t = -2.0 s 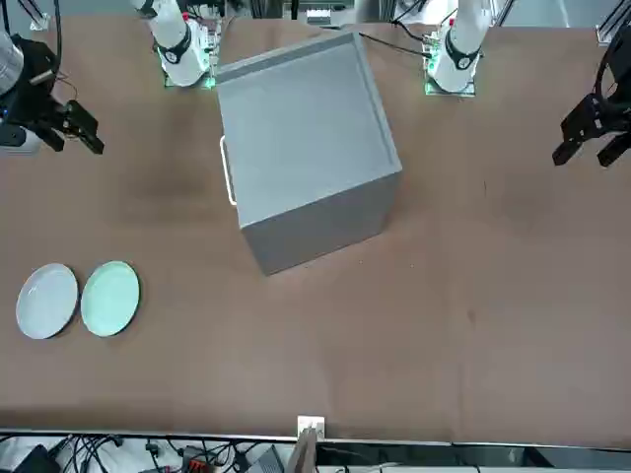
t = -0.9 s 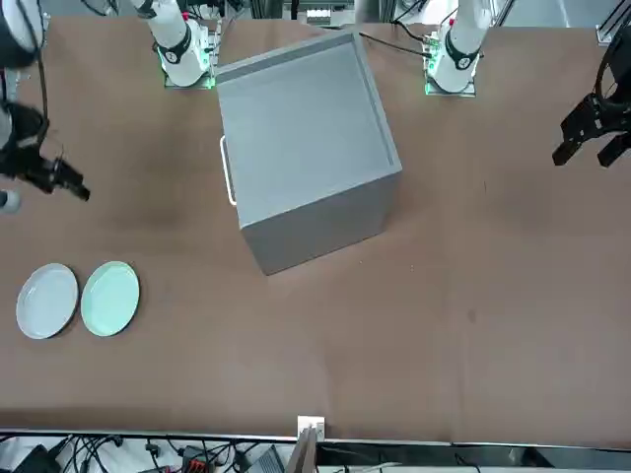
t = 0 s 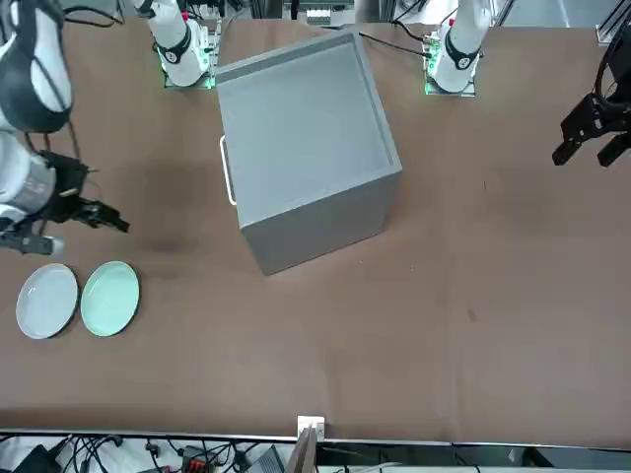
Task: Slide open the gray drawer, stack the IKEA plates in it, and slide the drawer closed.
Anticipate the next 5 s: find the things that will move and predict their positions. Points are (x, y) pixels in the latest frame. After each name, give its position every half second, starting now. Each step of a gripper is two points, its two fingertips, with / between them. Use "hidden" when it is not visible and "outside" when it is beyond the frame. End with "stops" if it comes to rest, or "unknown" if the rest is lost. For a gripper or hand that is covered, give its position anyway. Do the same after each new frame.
gray drawer with wooden interior: (283, 160) (283, 160) (283, 160) (283, 160) (283, 160) (283, 160) (283, 160) (277, 162) (265, 166) (243, 174) (224, 181)
left gripper: (127, 230)/(98, 227) (196, 206)/(166, 213) (213, 179)/(187, 195) (224, 176)/(201, 193) (231, 176)/(211, 193) (234, 177)/(217, 196) (235, 178)/(219, 198) (230, 180)/(214, 202) (218, 184)/(203, 208) (194, 190)/(182, 216) (174, 194)/(163, 221)

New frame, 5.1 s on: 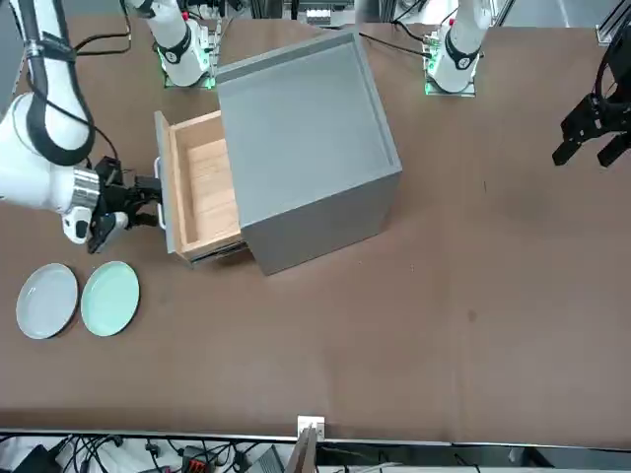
gray drawer with wooden interior: (219, 182) (204, 187) stops
mint green plate: (109, 299) (109, 299) (109, 299) (109, 299) (109, 299) (109, 299) (109, 299) (109, 299) (109, 298) (103, 294) (86, 277)
left gripper: (169, 195)/(158, 222) (151, 196)/(142, 224) (134, 199)/(122, 224) (86, 219)/(67, 234) (81, 241)/(63, 241) (94, 266)/(80, 266) (98, 273)/(86, 274) (101, 278)/(92, 280) (100, 277)/(95, 279) (91, 273)/(88, 275) (68, 257)/(64, 259)

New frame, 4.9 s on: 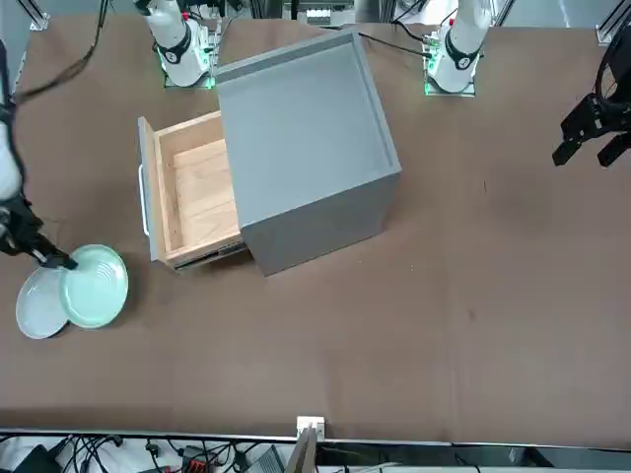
mint green plate: (94, 286) (61, 252) (71, 188) (137, 165) (176, 160) (197, 169) (209, 187) stops
left gripper: (76, 265)/(72, 267) (44, 233)/(40, 235) (48, 171)/(44, 173) (110, 155)/(106, 157) (150, 152)/(145, 155) (173, 158)/(168, 161) (164, 167)/(139, 169) (105, 189)/(70, 187) (52, 228)/(22, 224) (27, 267)/(6, 266) (33, 267)/(15, 270)

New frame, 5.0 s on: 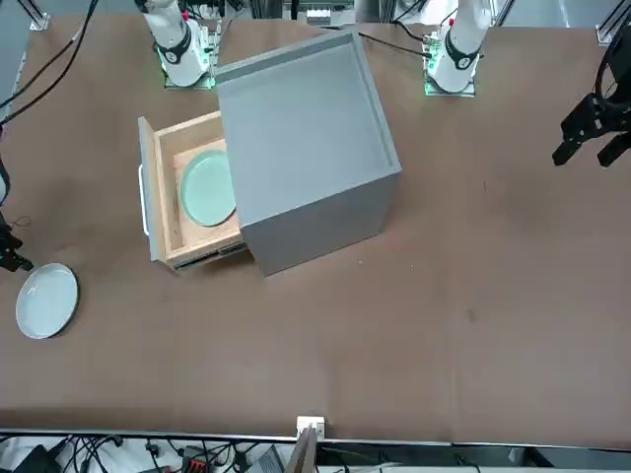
pale blue plate: (46, 301) (46, 301) (46, 301) (46, 296) (45, 295) (48, 271) (52, 238) (55, 205) (125, 173) (166, 168) (186, 171)
left gripper: (33, 267)/(15, 270) (38, 276)/(24, 277) (43, 277)/(30, 279) (41, 276)/(35, 278) (39, 275)/(35, 277) (37, 256)/(33, 258) (35, 230)/(31, 232) (33, 204)/(30, 207) (98, 177)/(95, 180) (137, 169)/(133, 174) (158, 169)/(154, 174)

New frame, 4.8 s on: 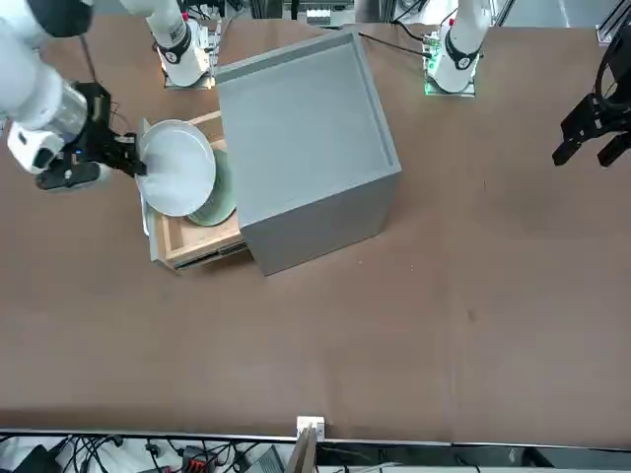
gray drawer with wooden interior: (203, 187) (203, 187) (203, 187) (203, 187) (203, 187) (203, 187) (210, 185) (228, 179) (255, 169) (275, 162) (283, 160)
pale blue plate: (175, 168) (196, 174) (202, 185) (208, 188) (210, 188) (210, 188) (217, 186) (234, 180) (248, 175) hidden hidden
left gripper: (146, 169)/(142, 173) (170, 170)/(166, 175) (181, 176)/(176, 180) (163, 174)/(141, 175) (136, 180)/(107, 183) (122, 197)/(104, 205) (144, 208)/(136, 214) (168, 207)/(163, 213) (197, 201)/(192, 207) (219, 194)/(214, 199) (218, 193)/(208, 197)

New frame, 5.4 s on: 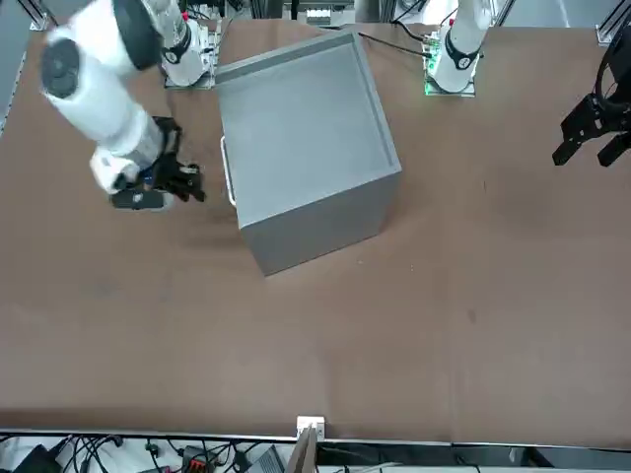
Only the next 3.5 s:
left gripper: (203, 198)/(186, 199) (149, 209)/(115, 208) (122, 205)/(82, 202) (110, 202)/(69, 197) (99, 199)/(57, 193) (95, 185)/(53, 180) (94, 161)/(52, 159) (92, 147)/(50, 147)

